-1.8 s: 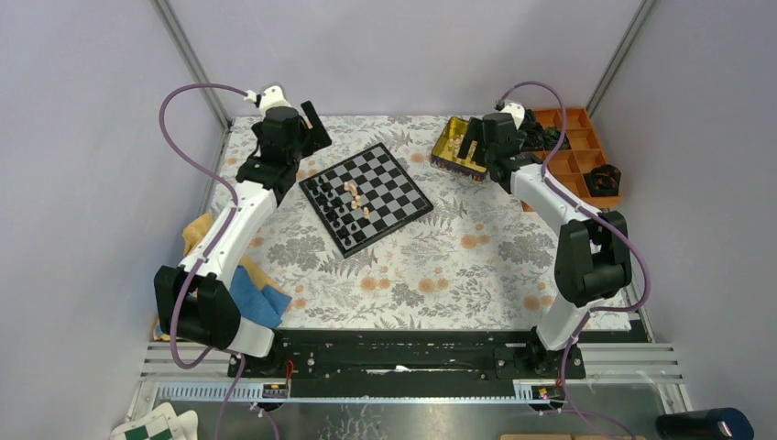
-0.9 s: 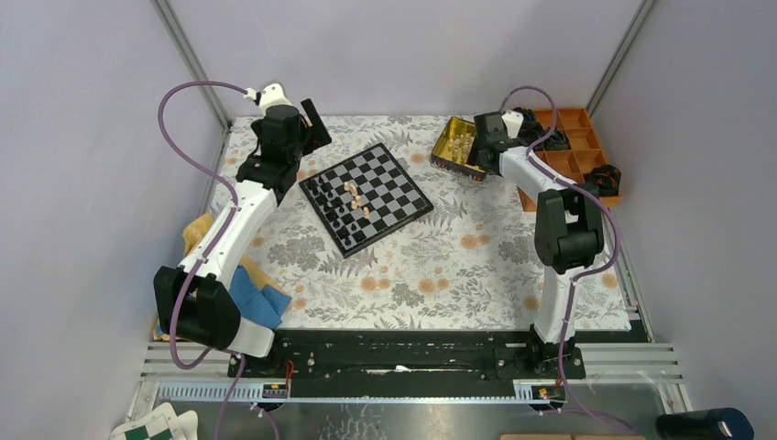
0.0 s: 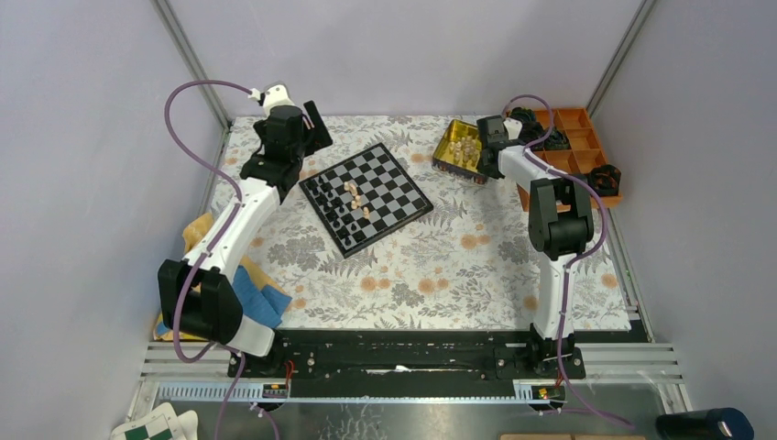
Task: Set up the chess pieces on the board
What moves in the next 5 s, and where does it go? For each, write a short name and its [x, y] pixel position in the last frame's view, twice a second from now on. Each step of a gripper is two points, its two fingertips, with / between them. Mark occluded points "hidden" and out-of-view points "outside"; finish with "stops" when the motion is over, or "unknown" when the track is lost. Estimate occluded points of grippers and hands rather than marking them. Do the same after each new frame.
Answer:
yellow metal tin: [463, 151] [466, 159] [473, 177] [472, 188] [471, 197] stops
light wooden chess piece: [460, 154] [465, 164] [472, 182] [471, 193] [470, 202] stops
light wooden chess piece: [455, 148] [458, 158] [464, 177] [462, 189] [460, 198] stops
light wooden pawn: [450, 146] [450, 156] [458, 174] [454, 186] [452, 196] stops
right gripper: [480, 171]/[484, 174] [483, 179]/[489, 181] [493, 196]/[499, 198] [492, 208]/[498, 210] [490, 217]/[497, 219] [484, 209]/[496, 211] [477, 200]/[494, 203] [469, 197]/[489, 200] [468, 199]/[484, 202] [468, 201]/[481, 203] [468, 203]/[478, 204]

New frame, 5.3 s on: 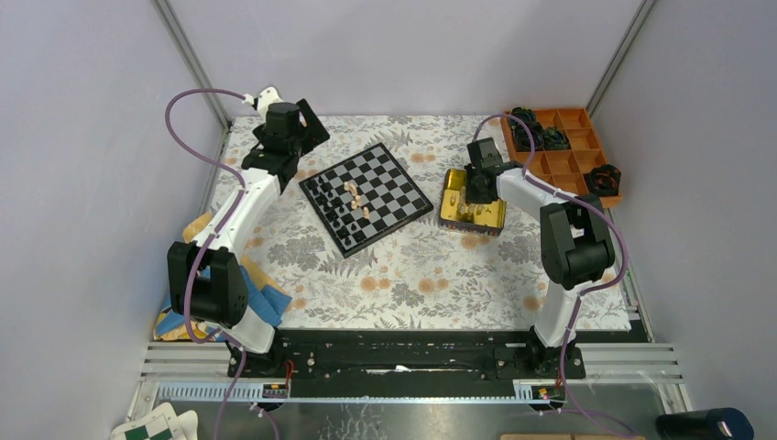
light wooden chess piece: [471, 208] [473, 205] hidden hidden hidden [413, 167] [409, 173] [405, 174] stops
right gripper: [469, 203]/[477, 204] [470, 199]/[477, 201] [463, 179]/[470, 180] [451, 161]/[458, 162] [418, 160]/[426, 160] [410, 163]/[417, 163] [405, 168]/[412, 168] [401, 169]/[409, 169] [398, 170]/[405, 170] stops

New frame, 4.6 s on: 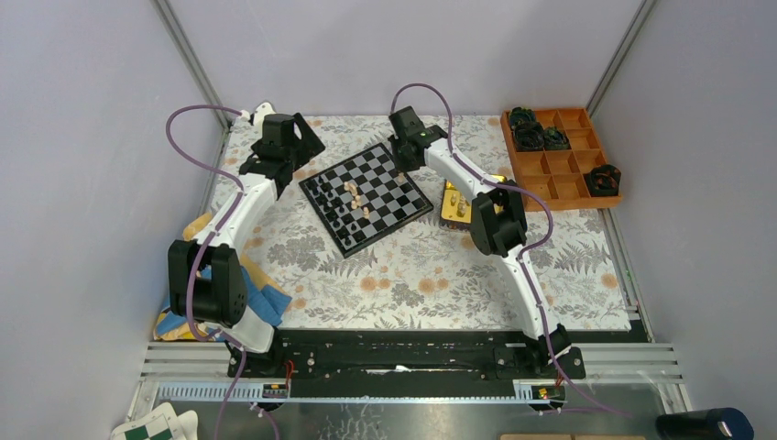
left gripper: [285, 167]/[324, 150] [285, 167]/[324, 150] [285, 167]/[324, 148] [313, 144]/[352, 128] [395, 169]/[422, 165] [449, 189]/[468, 193] [454, 201]/[470, 205] stops
right gripper: [397, 171]/[404, 171] [395, 171]/[408, 171] [393, 170]/[409, 170] [421, 151]/[440, 154] [474, 154]/[492, 161] [509, 156]/[526, 165] [513, 153]/[530, 162] stops

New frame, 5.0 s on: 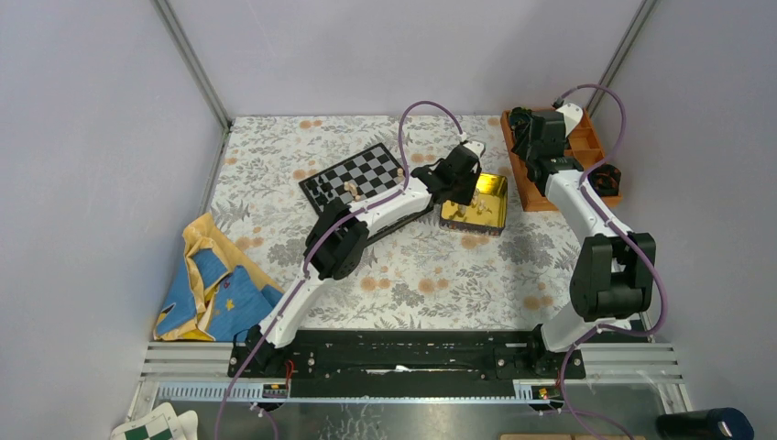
light wooden chess piece: [461, 203] hidden hidden hidden hidden hidden hidden [393, 167] stops
left gripper: [456, 202]/[469, 205] [458, 204]/[466, 205] [444, 191]/[450, 192] [419, 168]/[425, 169] [394, 146]/[400, 146] [387, 152]/[393, 151] [389, 159]/[396, 158] [391, 164]/[397, 163] stops

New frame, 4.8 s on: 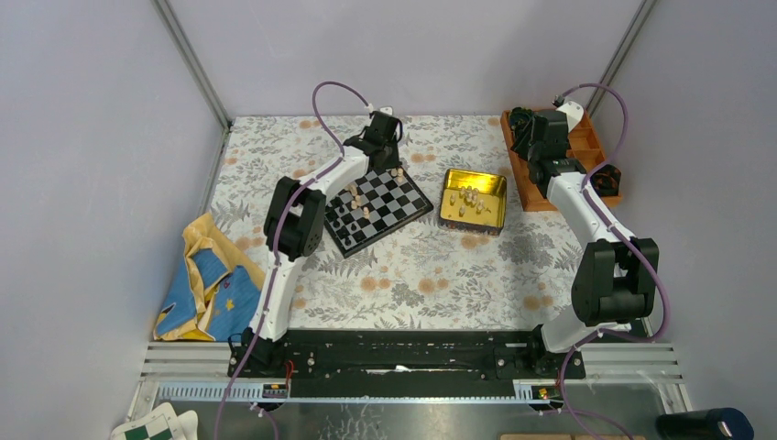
left gripper: [391, 168]/[397, 167] [389, 169]/[399, 167] [388, 170]/[400, 168] [388, 163]/[403, 159] [385, 149]/[402, 145] [373, 146]/[393, 140] [368, 147]/[387, 141] stops
right gripper: [514, 150]/[531, 158] [513, 148]/[530, 157] [512, 147]/[529, 156] [511, 144]/[528, 153] [485, 162]/[503, 168] [458, 189]/[475, 191] [447, 197]/[463, 198] [446, 197]/[460, 197] [447, 195]/[458, 196] stops

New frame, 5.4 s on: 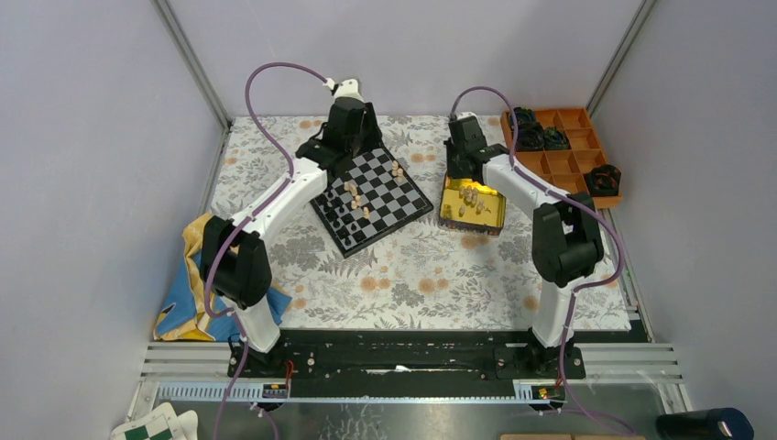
left gripper: [362, 151]/[381, 146] [355, 151]/[379, 145] [336, 154]/[374, 144] [330, 156]/[372, 146] [328, 156]/[371, 146] stops
right gripper: [450, 177]/[458, 179] [419, 173]/[426, 173] [404, 186]/[412, 185] [399, 192]/[407, 191] [399, 195]/[407, 194] [399, 197]/[408, 195] [399, 192]/[413, 190] [417, 181]/[431, 181] [454, 182]/[469, 184] stops

